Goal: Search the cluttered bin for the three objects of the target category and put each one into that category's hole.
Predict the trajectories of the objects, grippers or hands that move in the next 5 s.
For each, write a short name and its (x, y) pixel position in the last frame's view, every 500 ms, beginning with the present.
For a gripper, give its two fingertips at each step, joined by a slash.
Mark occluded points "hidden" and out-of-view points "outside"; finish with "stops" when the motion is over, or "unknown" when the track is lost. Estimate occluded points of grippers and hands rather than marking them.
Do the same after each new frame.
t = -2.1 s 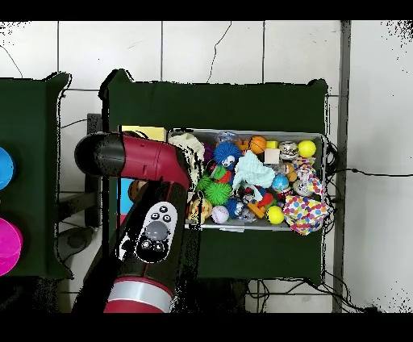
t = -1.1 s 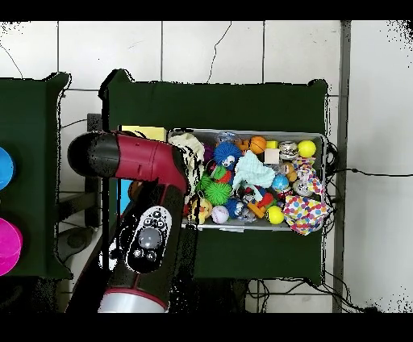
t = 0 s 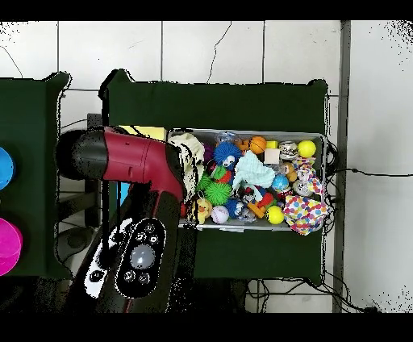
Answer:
gripper: (129, 134)/(143, 136) (129, 138)/(143, 140) (135, 141)/(135, 141) (129, 146)/(129, 146) (134, 159)/(134, 159) (143, 167)/(143, 167) (144, 166)/(144, 166) (146, 165)/(146, 165) (144, 160)/(144, 160) stops

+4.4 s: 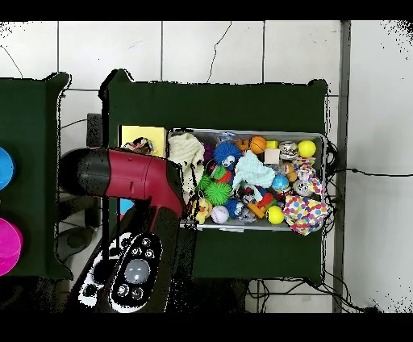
gripper: (144, 159)/(144, 159) (143, 158)/(143, 158) (140, 155)/(140, 155) (133, 151)/(133, 151) (132, 154)/(132, 154) (134, 152)/(134, 152) (140, 143)/(140, 143) (149, 149)/(149, 149) (153, 145)/(153, 145) (151, 138)/(151, 138) (142, 147)/(142, 147)

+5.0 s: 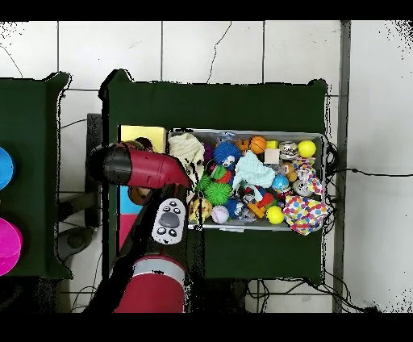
gripper: (142, 147)/(142, 147) (146, 153)/(146, 153) (142, 144)/(142, 144) (141, 135)/(141, 135) (169, 132)/(169, 132) (214, 144)/(214, 144) (245, 151)/(245, 151) (266, 159)/(266, 159) (276, 161)/(276, 161) (277, 160)/(278, 160) (274, 158)/(288, 161)

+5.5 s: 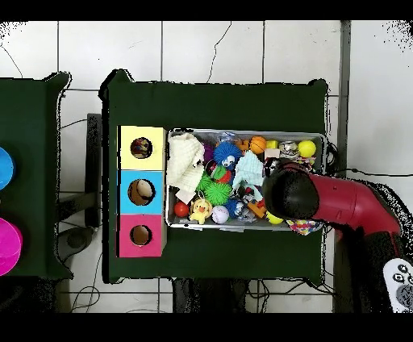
gripper: (279, 160)/(294, 162) (298, 168)/(312, 171) (304, 178)/(317, 182) (288, 189)/(301, 192) (282, 199)/(294, 201) (286, 206)/(298, 209) (287, 204)/(299, 207) (277, 194)/(289, 196) (272, 190)/(285, 192) (275, 190)/(287, 193) (282, 195)/(295, 198)

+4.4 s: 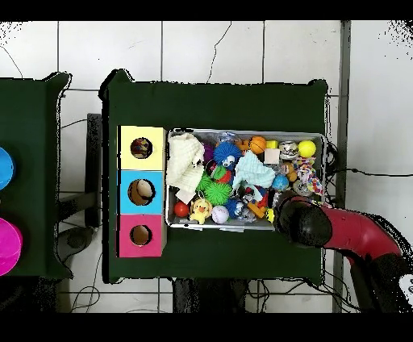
polka-dot cloth: (307, 215) (308, 215) (309, 215) (309, 215) (308, 215) (305, 214) (303, 212) (298, 206) (302, 202) (302, 197) (299, 187)
blue globe ball: (280, 183) (280, 183) (280, 183) (280, 183) (280, 183) (280, 183) (280, 183) (279, 183) (274, 180) (274, 179) (274, 176)
gripper: (274, 190)/(287, 192) (281, 193)/(293, 196) (286, 202)/(298, 205) (295, 207)/(306, 210) (296, 209)/(308, 212) (287, 210)/(298, 213) (286, 209)/(297, 212) (278, 201)/(289, 203) (283, 195)/(291, 196) (289, 190)/(289, 190) (286, 183)/(286, 183)

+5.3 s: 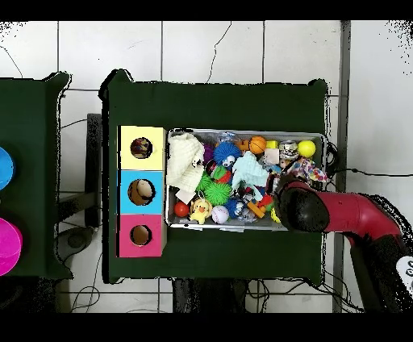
polka-dot cloth: (297, 181) (286, 163) (254, 151) (213, 148) (185, 149) (174, 150) (168, 147) (160, 145) (153, 144) (149, 142) (148, 138)
gripper: (282, 175)/(282, 175) (271, 158)/(271, 158) (238, 148)/(238, 148) (193, 147)/(193, 147) (170, 149)/(170, 149) (160, 149)/(160, 149) (155, 143)/(155, 143) (145, 142)/(145, 142) (138, 141)/(138, 141) (133, 137)/(133, 137) (133, 131)/(133, 131)

